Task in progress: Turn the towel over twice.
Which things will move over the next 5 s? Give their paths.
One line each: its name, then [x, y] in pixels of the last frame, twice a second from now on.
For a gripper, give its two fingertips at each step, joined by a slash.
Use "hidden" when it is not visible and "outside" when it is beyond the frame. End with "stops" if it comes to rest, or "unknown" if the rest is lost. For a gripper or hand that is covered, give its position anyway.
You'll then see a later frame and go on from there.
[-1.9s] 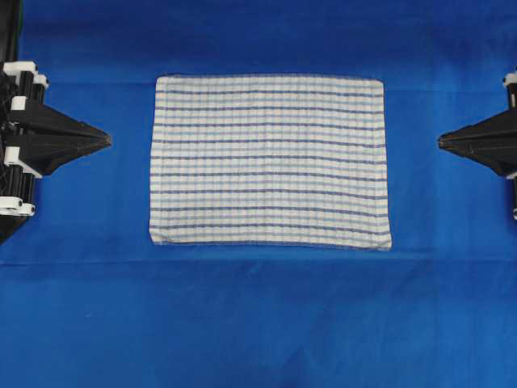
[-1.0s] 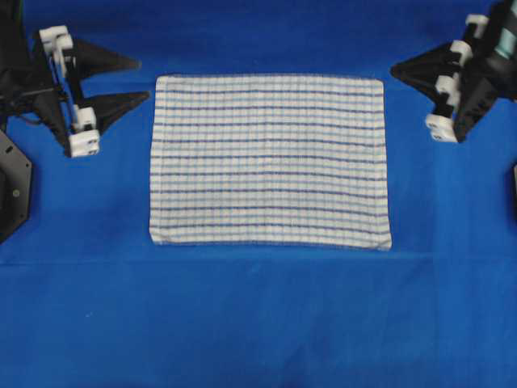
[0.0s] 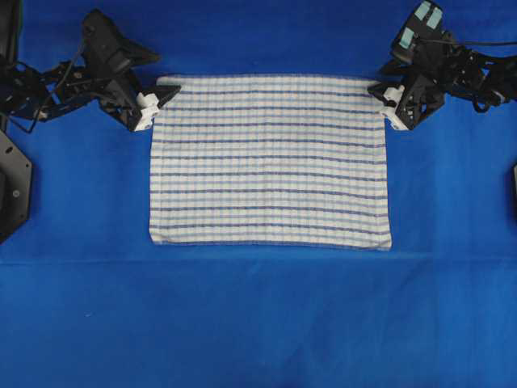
blue-striped white towel: [269, 161] [269, 159] [271, 142] [275, 63] [275, 24] [275, 42] [275, 96] [275, 149] [272, 171] [272, 175] [272, 175]
robot's left gripper: [158, 56]/[181, 91] [167, 78]/[170, 81] [166, 56]/[168, 60] outside outside outside [165, 129]/[166, 134] [164, 221]/[164, 225] [164, 250]/[163, 254] [172, 233]/[165, 274] [169, 190]/[162, 237]
robot's right gripper: [365, 98]/[386, 66] [372, 88]/[379, 76] [378, 57]/[387, 46] outside outside outside [407, 144]/[412, 130] [390, 229]/[393, 216] [386, 258]/[388, 244] [381, 264]/[383, 240] [381, 237]/[379, 183]

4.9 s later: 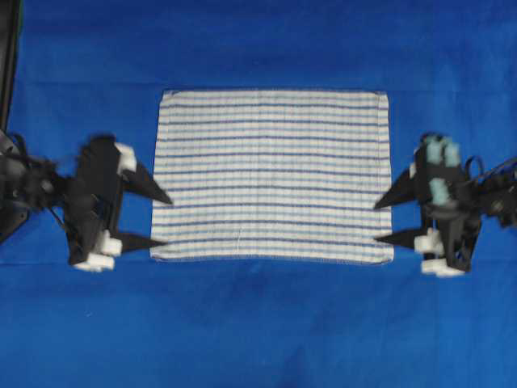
blue-striped white towel: [272, 175] [272, 175] [272, 175] [272, 175] [272, 175] [272, 175] [272, 174] [274, 152] [276, 87] [276, 36] [278, 21]
robot's left gripper: [172, 206]/[165, 251] [130, 129]/[127, 181] [104, 122]/[103, 172] [107, 117]/[107, 167] [149, 76]/[161, 118] [166, 69]/[182, 103] [179, 91]/[181, 96] [176, 90]/[178, 93] outside outside outside
robot's right gripper: [378, 254]/[376, 202] [415, 164]/[419, 106] [429, 163]/[432, 108] [425, 158]/[430, 104] [388, 114]/[406, 72] [367, 108]/[388, 73] [375, 99]/[382, 88] [373, 87]/[381, 76] outside outside outside

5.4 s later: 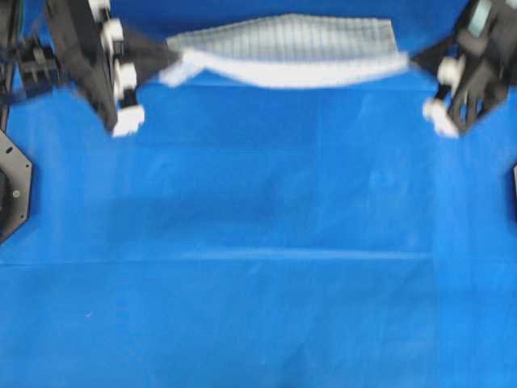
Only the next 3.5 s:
blue-striped white towel: [287, 51] [279, 97] [271, 143] [268, 160] [268, 163] stops
robot's left gripper: [182, 55]/[183, 60] [179, 197]/[178, 201] [166, 242]/[165, 245] [164, 241]/[163, 245] [168, 227]/[159, 261] [166, 202]/[156, 240] [126, 118]/[124, 163] [117, 103]/[118, 148]
robot's right gripper: [409, 65]/[419, 50] [389, 191]/[395, 178] [380, 240]/[385, 227] [379, 246]/[384, 232] [365, 259]/[381, 216] [368, 213]/[381, 162] [431, 135]/[449, 78] [435, 131]/[453, 75]

